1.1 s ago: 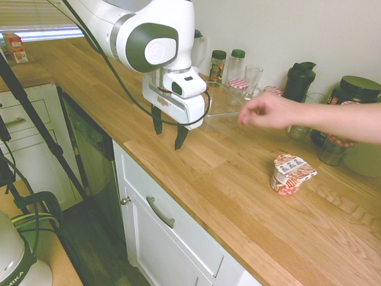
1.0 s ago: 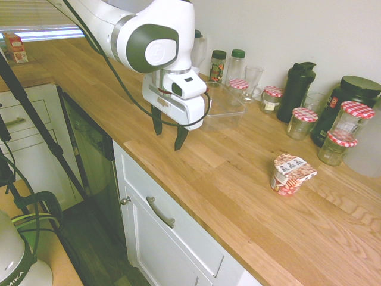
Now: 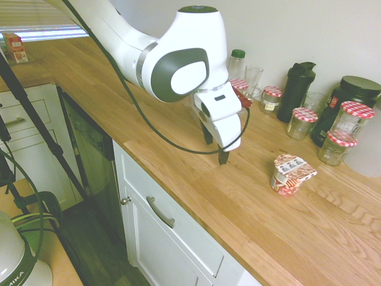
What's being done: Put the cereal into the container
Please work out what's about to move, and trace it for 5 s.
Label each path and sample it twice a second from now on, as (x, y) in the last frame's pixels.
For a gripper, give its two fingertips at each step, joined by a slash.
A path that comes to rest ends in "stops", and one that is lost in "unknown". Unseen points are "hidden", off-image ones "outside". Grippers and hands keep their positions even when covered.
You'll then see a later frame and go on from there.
red and white cereal cup: (291, 175) (291, 175) (291, 175) (291, 175) (292, 175) (291, 158) (289, 132) (249, 95) (232, 85) (227, 91) (222, 97)
gripper: (225, 161)/(212, 143) (260, 177)/(248, 155) (283, 186)/(270, 163) (296, 189)/(282, 167) (296, 184)/(282, 164) (296, 180)/(286, 164) (292, 140)/(282, 126) (251, 93)/(244, 87) (232, 85)/(226, 82) (221, 94)/(215, 91) (219, 101)/(213, 98)

